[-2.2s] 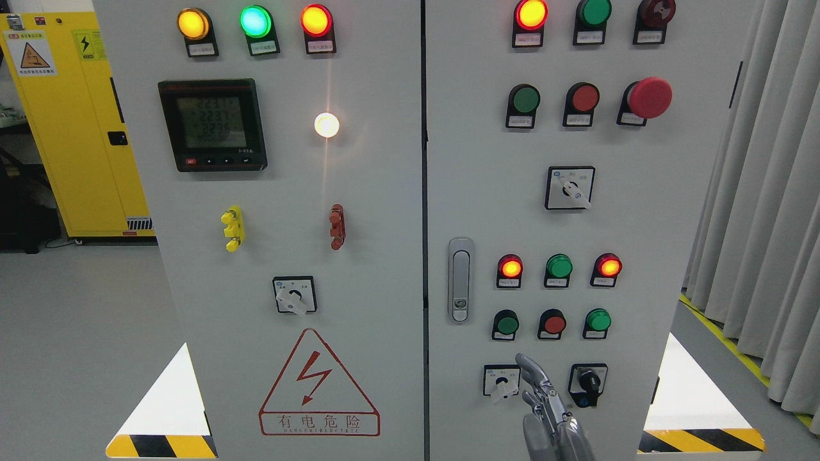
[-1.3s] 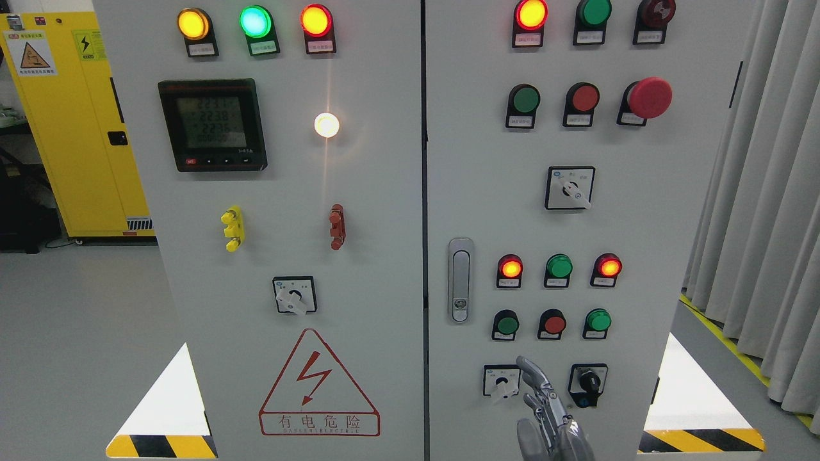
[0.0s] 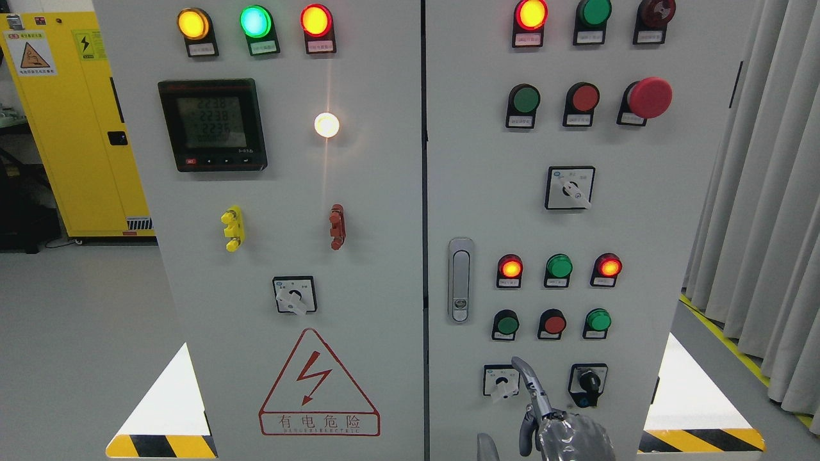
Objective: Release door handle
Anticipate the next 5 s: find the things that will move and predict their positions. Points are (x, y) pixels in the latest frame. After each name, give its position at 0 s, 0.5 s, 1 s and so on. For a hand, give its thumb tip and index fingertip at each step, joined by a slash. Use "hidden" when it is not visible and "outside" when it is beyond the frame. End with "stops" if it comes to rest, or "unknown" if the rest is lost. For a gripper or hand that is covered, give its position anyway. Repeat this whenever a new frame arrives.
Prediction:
five-fingered robot hand: (480, 437)/(515, 360) (469, 422)/(496, 343) (467, 401)/(488, 326) (462, 388)/(483, 317) (450, 386)/(467, 314) (443, 380)/(460, 311) (440, 376)/(457, 308) stops

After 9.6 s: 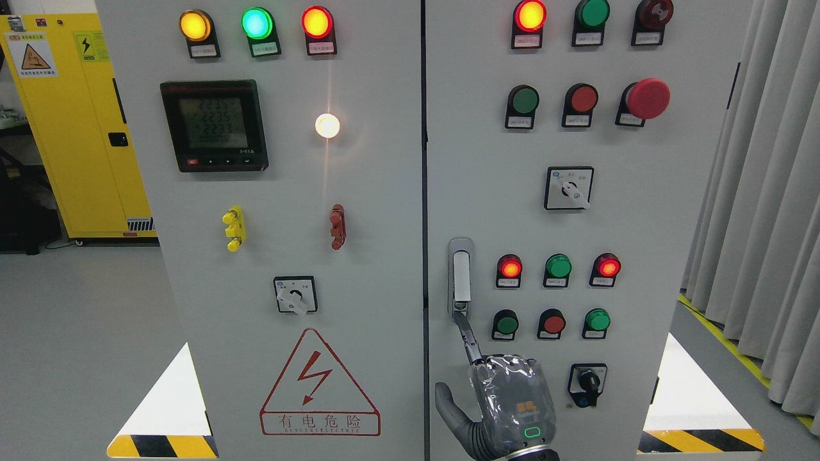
five-fingered robot hand: (439, 384)/(456, 314) (439, 384)/(457, 314) (443, 383)/(461, 315) (453, 377)/(471, 335) (462, 370)/(480, 355) (457, 368)/(490, 374) (446, 355)/(495, 373) (441, 335)/(494, 353) (438, 318)/(490, 336) (436, 310)/(484, 327) (437, 304)/(482, 322)

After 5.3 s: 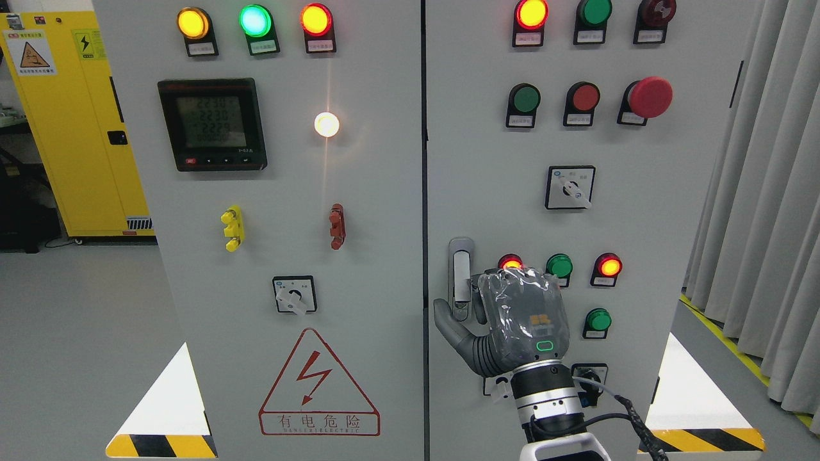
five-fingered robot hand: (439, 302)/(482, 321) (444, 298)/(483, 320) (446, 296)/(483, 320) (448, 296)/(484, 320) (450, 295)/(485, 320) (452, 293)/(487, 320) (456, 291)/(491, 319) (459, 289)/(493, 318) (461, 289)/(495, 318) stops

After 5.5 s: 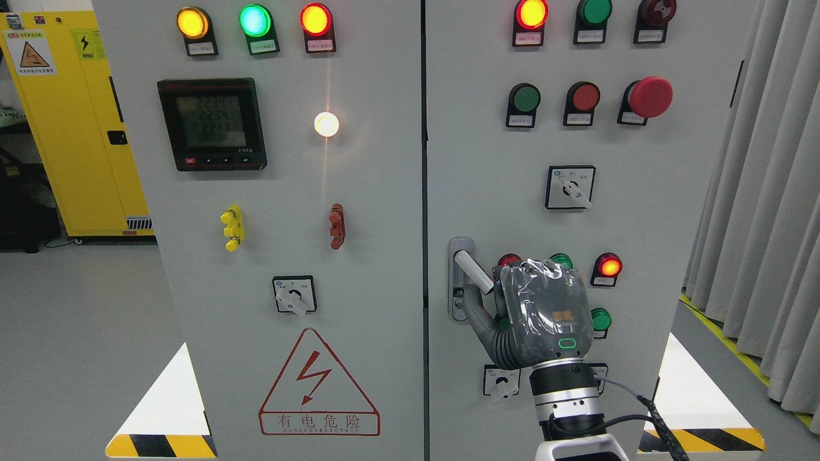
five-fingered robot hand: (469, 287)/(501, 314) (473, 289)/(504, 314) (476, 290)/(508, 313) (482, 288)/(516, 309) (491, 285)/(523, 307) (493, 282)/(524, 305) (493, 279)/(524, 303) (494, 277)/(525, 302) (496, 276)/(526, 301) (501, 289)/(532, 316) (511, 311)/(539, 340)

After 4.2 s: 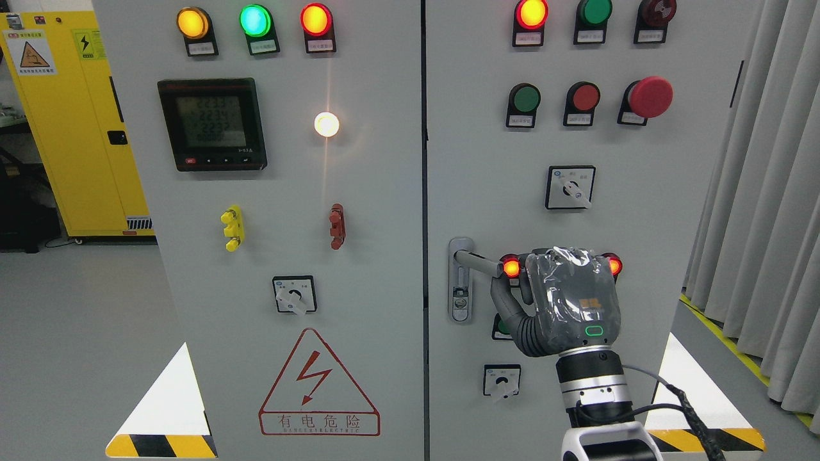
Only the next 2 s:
five-fingered robot hand: (496, 277)/(528, 302) (505, 298)/(535, 326) (521, 326)/(545, 347) (547, 363)/(562, 348) (565, 383)/(574, 333)

